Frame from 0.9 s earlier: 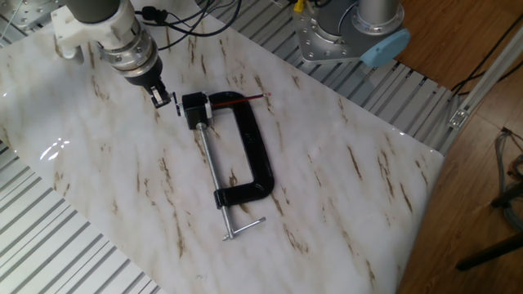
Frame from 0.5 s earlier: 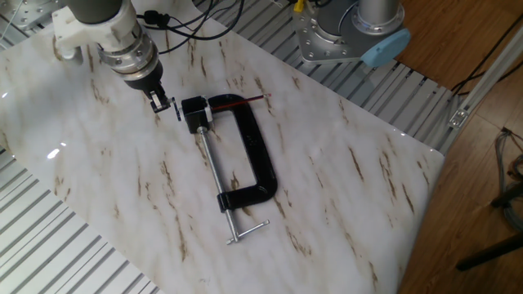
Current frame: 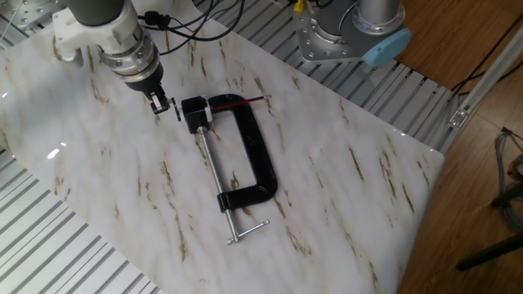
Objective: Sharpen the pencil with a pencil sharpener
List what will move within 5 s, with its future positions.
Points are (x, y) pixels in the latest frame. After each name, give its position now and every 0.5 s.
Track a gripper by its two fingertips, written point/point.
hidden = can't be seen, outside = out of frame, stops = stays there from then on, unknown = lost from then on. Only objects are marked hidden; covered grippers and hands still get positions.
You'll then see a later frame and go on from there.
gripper: (168, 114)/(168, 114) (167, 118)/(167, 118) (167, 119)/(167, 118) (167, 120)/(167, 120) (167, 123)/(166, 122) (166, 127)/(166, 127) (166, 133)/(166, 133) (165, 140)/(165, 139) (164, 143)/(164, 143) (164, 145)/(164, 145) (165, 148)/(165, 148)

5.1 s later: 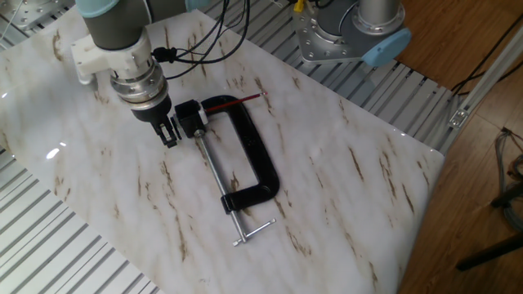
gripper: (165, 147)/(165, 147) (165, 144)/(165, 143) (164, 143)/(164, 143) (165, 146)/(160, 137) (165, 149)/(155, 135) (153, 135)/(143, 123) (154, 124)/(145, 112) (152, 134)/(149, 131) (145, 134)/(140, 128) (157, 118)/(152, 112) (161, 117)/(157, 112)

